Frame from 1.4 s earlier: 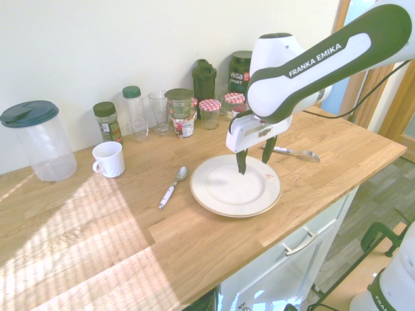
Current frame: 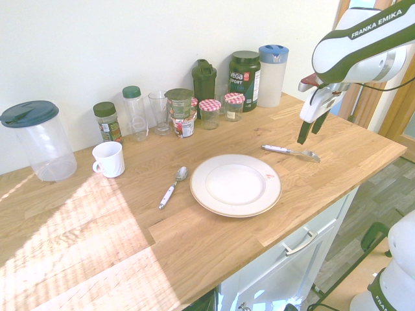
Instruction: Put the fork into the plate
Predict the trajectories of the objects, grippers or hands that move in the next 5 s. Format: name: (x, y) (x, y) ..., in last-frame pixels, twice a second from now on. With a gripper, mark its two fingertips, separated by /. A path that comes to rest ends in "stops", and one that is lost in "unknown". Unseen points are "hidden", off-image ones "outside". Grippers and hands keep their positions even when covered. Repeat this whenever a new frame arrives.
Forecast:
fork with white handle: (291, 152) (291, 152) (291, 152) (291, 152) (291, 152) (291, 152) (292, 145) (278, 143) (252, 156) (242, 167) (239, 170)
robot gripper: (300, 143)/(314, 133) (291, 151)/(303, 140) (285, 152)/(295, 141) (284, 152)/(292, 143) (284, 154)/(291, 148) (285, 153)/(289, 150) (286, 147)/(290, 143) (271, 145)/(274, 141) (245, 158)/(248, 155) (235, 170)/(237, 166) (232, 173)/(235, 169)

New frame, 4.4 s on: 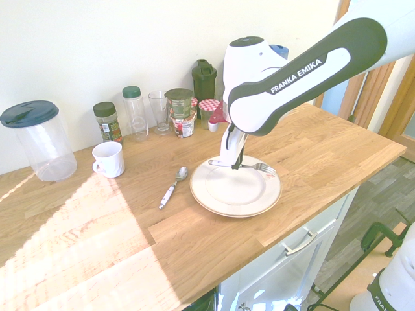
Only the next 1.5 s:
fork with white handle: (243, 166) (240, 170) (237, 172) (237, 172)

